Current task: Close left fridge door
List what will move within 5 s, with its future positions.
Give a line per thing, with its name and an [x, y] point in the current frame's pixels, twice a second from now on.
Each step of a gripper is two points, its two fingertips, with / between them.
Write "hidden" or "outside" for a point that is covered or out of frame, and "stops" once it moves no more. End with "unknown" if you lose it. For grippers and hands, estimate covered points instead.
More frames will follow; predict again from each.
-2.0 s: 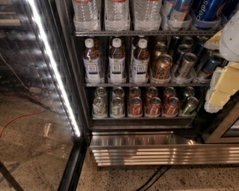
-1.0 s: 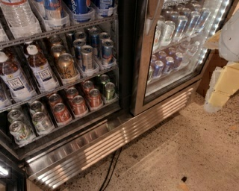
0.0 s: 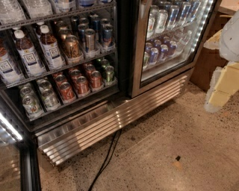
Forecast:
steel-framed glass fridge door: [18, 151] [21, 140] [23, 131] [26, 120] [29, 112] [30, 105] [34, 90] [44, 79] [71, 63] [115, 62] [143, 62]

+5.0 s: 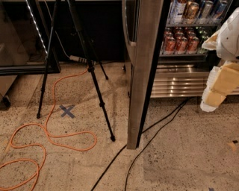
steel-framed glass fridge door: [143, 62] [142, 62] [143, 62] [143, 62] [143, 62] [163, 67] [183, 73] [196, 83] [192, 86] [202, 95] [202, 95]
robot gripper: [207, 109]/[202, 46] [194, 132]/[190, 64] [175, 154]/[170, 82] [159, 146]/[153, 79] [156, 144]/[150, 78] [147, 144]/[143, 78] [138, 144]/[136, 78] [138, 144]/[136, 78] [138, 144]/[136, 78] [137, 141]/[135, 76] [134, 132]/[133, 67]

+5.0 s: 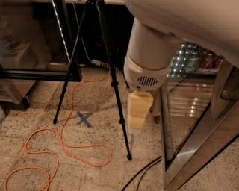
steel-framed glass fridge door: [202, 95] [203, 92] [207, 87] [209, 83] [210, 80] [180, 68] [161, 62] [147, 60] [137, 60] [129, 61] [120, 62]
robot gripper: [134, 132]/[133, 67] [128, 99]/[130, 35] [124, 86]/[127, 22] [130, 82]/[136, 20] [156, 79]/[167, 21] stops

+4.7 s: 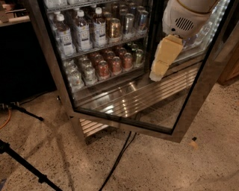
steel-framed glass fridge door: [127, 62] [116, 63] [106, 64] [97, 67] [91, 71] [96, 72] [100, 72] [104, 74] [106, 76] [105, 78] [95, 76]
robot gripper: [155, 79]/[166, 21] [156, 79]/[166, 21] [156, 79]/[167, 21] [156, 79]/[167, 21] [156, 79]/[167, 21] [155, 78]/[167, 21] [155, 77]/[167, 21] [156, 76]/[167, 20] [157, 73]/[168, 20] [158, 71]/[169, 20] [157, 67]/[167, 21]

